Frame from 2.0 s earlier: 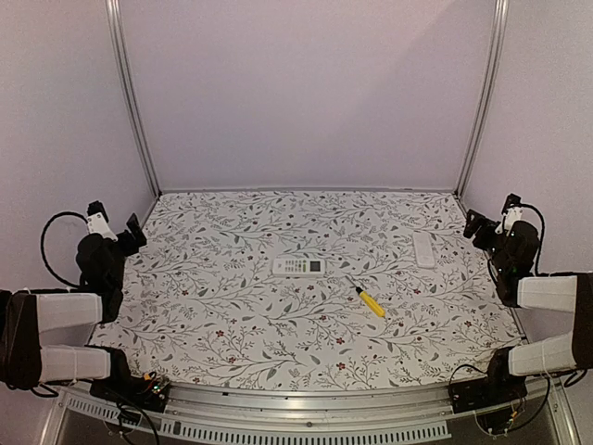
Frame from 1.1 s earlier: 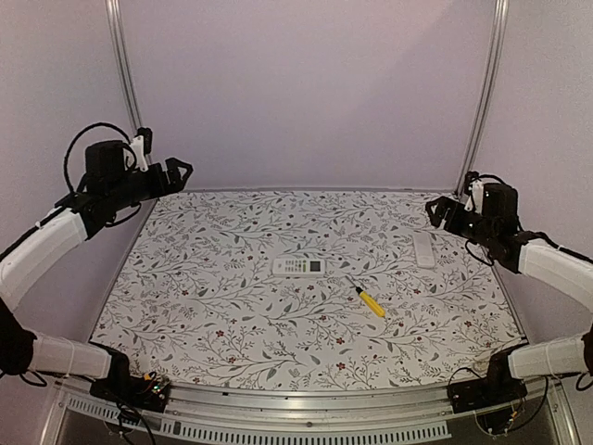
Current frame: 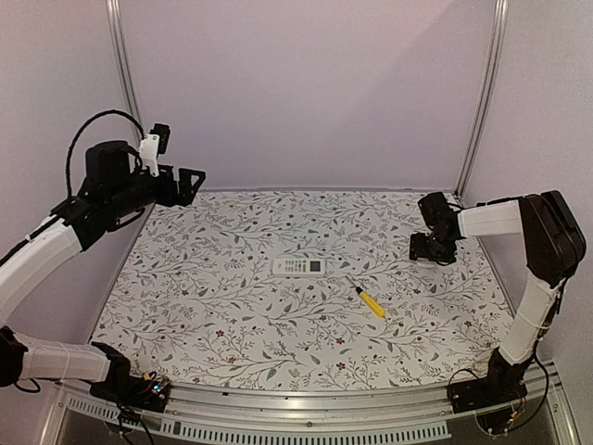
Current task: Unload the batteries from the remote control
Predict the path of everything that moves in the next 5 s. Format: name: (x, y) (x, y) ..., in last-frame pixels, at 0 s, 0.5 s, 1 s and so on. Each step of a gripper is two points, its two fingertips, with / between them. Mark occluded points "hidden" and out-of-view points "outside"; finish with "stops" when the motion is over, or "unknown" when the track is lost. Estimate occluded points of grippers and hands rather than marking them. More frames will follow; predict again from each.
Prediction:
white remote with plain back: (423, 249) (423, 249) (423, 249) (399, 241) (317, 250) (288, 247) (284, 247) (281, 249) (279, 249) (275, 240) (264, 220)
white battery cover: (425, 261) hidden hidden hidden hidden (304, 258) (302, 258) (299, 260) (298, 261) (295, 251) (287, 230)
robot's left gripper: (172, 170)/(204, 176) (174, 172)/(206, 177) (175, 172)/(206, 178) (202, 192)/(228, 193) (246, 220)/(261, 217) (261, 232)/(267, 227) (269, 238)/(272, 234) (271, 240)/(272, 238) (272, 241)/(272, 239) (264, 231)/(264, 230) (247, 209)/(247, 208)
robot's right gripper: (415, 254)/(439, 256) (416, 258)/(436, 260) (416, 259)/(434, 260) (398, 253)/(416, 250) (318, 271)/(332, 257) (298, 267)/(311, 250) (295, 269)/(308, 250) (295, 271)/(306, 251) (291, 276)/(314, 242) (296, 250)/(327, 221) (319, 216)/(346, 210)

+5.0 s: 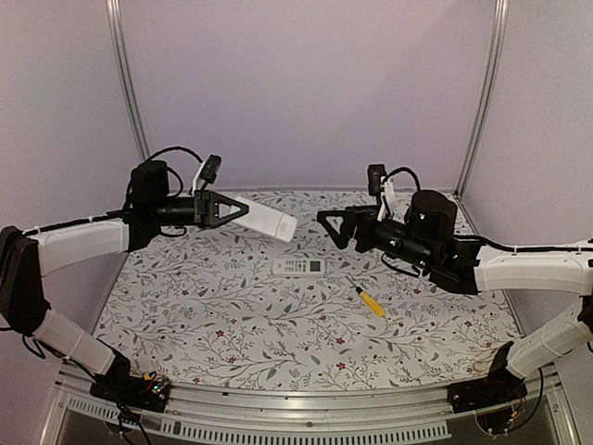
white remote with plain back: (263, 219) (264, 222) (266, 222) (266, 222) (264, 221) (263, 220) (262, 220) (261, 220) (274, 245) (285, 280) (290, 303)
white battery cover: (286, 228) (287, 232) (289, 233) (289, 233) (291, 234) (296, 236) (299, 236) (305, 236) (355, 227) (375, 248) (378, 268)
red battery: hidden hidden hidden hidden hidden (286, 231) (285, 230) (284, 229) (294, 255) (305, 290) (309, 314)
robot's left gripper: (247, 210)/(247, 209) (250, 212)/(250, 211) (252, 213)/(252, 213) (251, 212)/(251, 211) (251, 212)/(251, 212) (249, 212)/(250, 211) (248, 212)/(249, 212) (247, 212)/(248, 211) (259, 225)/(261, 225) (279, 291)/(281, 291) (281, 296)/(285, 296)
robot's right gripper: (318, 216)/(344, 211) (291, 228)/(306, 228) (282, 232)/(291, 232) (284, 230)/(289, 231) (287, 232)/(293, 234) (291, 233)/(296, 234) (295, 236)/(298, 237) (299, 236)/(300, 236) (353, 221)/(354, 222) (376, 247)/(377, 247) (376, 263)/(379, 264)

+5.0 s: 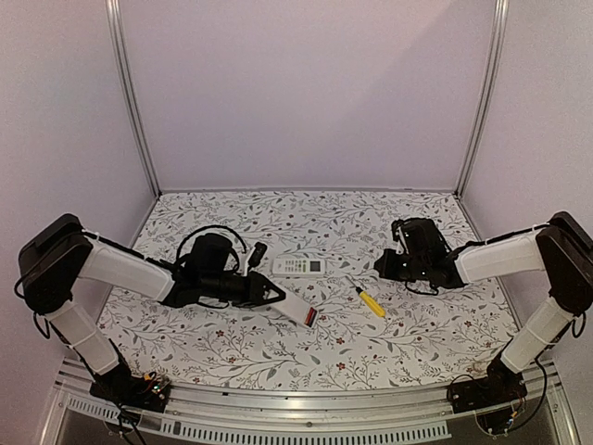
yellow screwdriver: (367, 298) (367, 298) (367, 298) (367, 298) (367, 298) (367, 298) (367, 298) (367, 298) (367, 298) (364, 298) (355, 290)
robot's left gripper: (281, 297)/(285, 296) (272, 299)/(285, 296) (247, 281)/(267, 275) (255, 317)/(275, 306) (259, 326)/(279, 314) (264, 313)/(284, 301) (252, 287)/(271, 276) (202, 179)/(225, 172) (192, 197)/(215, 192) (195, 199)/(217, 195) (219, 204)/(237, 202)
robot's right gripper: (376, 264)/(379, 265) (373, 267)/(384, 269) (372, 256)/(392, 260) (368, 266)/(389, 269) (367, 268)/(388, 272) (367, 269)/(386, 273) (364, 273)/(383, 276) (363, 297)/(378, 295) (364, 302)/(378, 299) (363, 305)/(369, 303) (356, 295)/(360, 294)

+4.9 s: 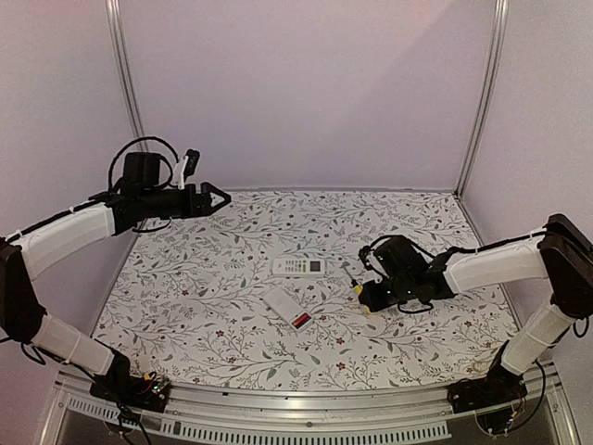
yellow screwdriver: (360, 292) (327, 278) (304, 267) (296, 266) (296, 266) (284, 242) (290, 226) (290, 227) (292, 226) (312, 232) (329, 261)
robot's left gripper: (212, 203)/(230, 199) (267, 238)/(277, 238) (276, 244)/(281, 242) (279, 244)/(280, 243) (280, 243)/(280, 243) (262, 223)/(262, 223) (259, 208)/(259, 208) (258, 210)/(258, 210) (257, 209)/(257, 209) (255, 221)/(262, 219) (247, 272)/(265, 267)
robot's right gripper: (360, 299)/(364, 297) (320, 274)/(324, 271) (302, 271)/(306, 268) (297, 274)/(301, 271) (296, 276)/(304, 268) (314, 243)/(336, 237) (301, 229)/(310, 227) (297, 223)/(300, 222) (296, 225)/(297, 225) (308, 227)/(309, 227) (334, 268)/(338, 267)

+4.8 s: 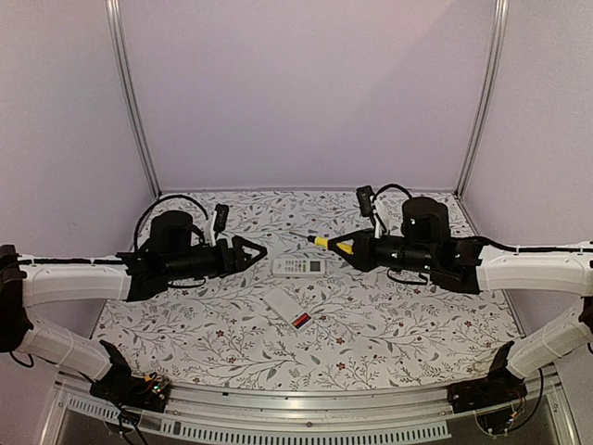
yellow screwdriver: (326, 243) (332, 288) (333, 305) (332, 309) (331, 312) (331, 312) (330, 314) (330, 315) (340, 307) (336, 314) (334, 313)
robot's left gripper: (250, 257)/(266, 251) (253, 281)/(275, 279) (265, 278)/(290, 286) (263, 289)/(288, 304) (267, 293)/(291, 310) (268, 295)/(292, 313) (270, 295)/(293, 312) (274, 295)/(296, 312) stops
robot's right gripper: (330, 244)/(333, 243) (336, 299)/(340, 296) (335, 304)/(339, 302) (335, 309)/(339, 306) (333, 311)/(337, 308) (332, 311)/(336, 308) (331, 314)/(335, 312) (330, 321)/(334, 320) (342, 307)/(346, 306) (339, 313)/(343, 311) (335, 312)/(340, 310)

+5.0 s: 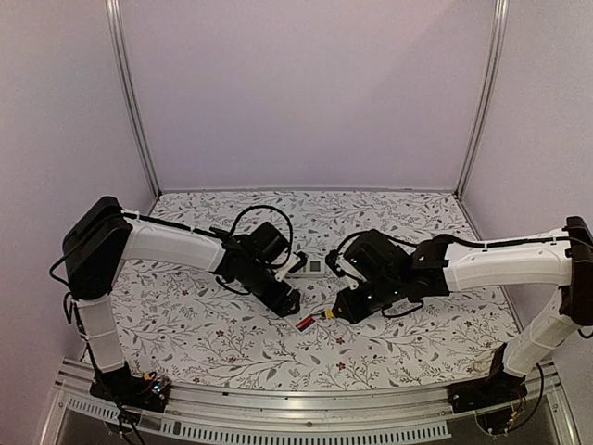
yellow screwdriver: (334, 313) (332, 313) (332, 314) (335, 315) (334, 314) (327, 315) (338, 309) (348, 300) (354, 297) stops
red battery: (304, 323) (304, 323) (304, 323) (304, 323) (308, 323) (343, 333) (348, 346) (351, 354) stops
robot's left gripper: (275, 294)/(297, 312) (275, 294)/(297, 312) (275, 294)/(297, 311) (276, 294)/(296, 310) (278, 293)/(297, 309) (279, 293)/(298, 308) (279, 293)/(298, 308) (271, 289)/(296, 308) (291, 288)/(315, 304) (286, 302)/(309, 317) (286, 327)/(309, 335)
robot's right gripper: (335, 312)/(340, 310) (334, 312)/(339, 309) (332, 315)/(336, 312) (339, 319)/(343, 318) (340, 318)/(343, 318) (331, 316)/(334, 317) (341, 310)/(344, 309) (352, 301)/(356, 300) (358, 300)/(362, 300) stops

